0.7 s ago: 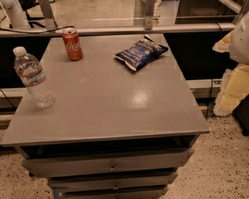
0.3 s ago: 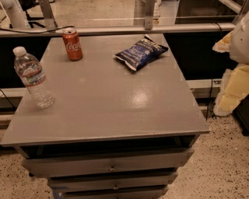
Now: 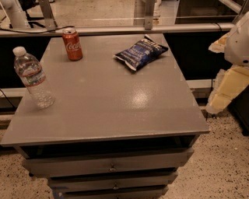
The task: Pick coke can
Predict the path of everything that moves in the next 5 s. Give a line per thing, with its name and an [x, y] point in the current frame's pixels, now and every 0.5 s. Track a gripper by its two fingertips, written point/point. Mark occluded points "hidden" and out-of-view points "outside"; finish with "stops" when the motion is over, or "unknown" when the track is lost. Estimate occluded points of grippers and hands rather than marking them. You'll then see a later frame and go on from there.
robot gripper with yellow fingers: [210, 110]/[210, 48] [173, 92]/[180, 41] [149, 81]/[161, 37] [136, 74]/[150, 34] [118, 65]/[137, 30] [98, 54]/[120, 25] [81, 48]/[102, 21] [67, 46]/[87, 21] [63, 49]/[81, 27] [63, 51]/[77, 34] [68, 49]/[77, 38]

